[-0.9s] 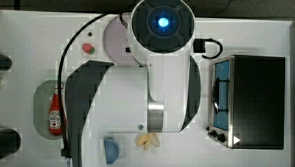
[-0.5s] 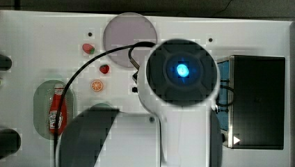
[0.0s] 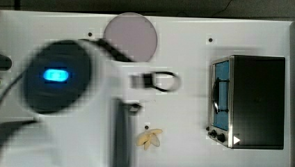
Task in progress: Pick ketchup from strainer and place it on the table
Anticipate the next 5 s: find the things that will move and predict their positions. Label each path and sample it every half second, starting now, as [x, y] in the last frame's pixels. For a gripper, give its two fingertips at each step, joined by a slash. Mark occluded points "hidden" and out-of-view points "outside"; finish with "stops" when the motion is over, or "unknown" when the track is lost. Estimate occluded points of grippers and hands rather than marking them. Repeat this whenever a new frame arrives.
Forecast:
red ketchup bottle: hidden [58, 111] [58, 111] [58, 111] [58, 111] [60, 109] [57, 108] [42, 104] [37, 103] [75, 71] hidden
gripper: [129, 103]/[102, 83] [60, 112]/[32, 106] [28, 117]/outside [62, 125]/[40, 125] [67, 122]/[46, 122] [68, 117]/[48, 116] [63, 116]/[49, 115] [48, 117]/[32, 114] [36, 118]/[18, 113] [71, 84]/[52, 76] [144, 68]/[129, 56]

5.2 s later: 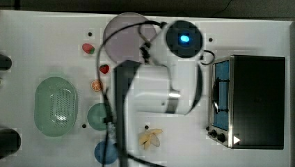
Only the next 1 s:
gripper: [163, 72]/[151, 60] [167, 94]/[156, 83] [158, 103]/[147, 93]

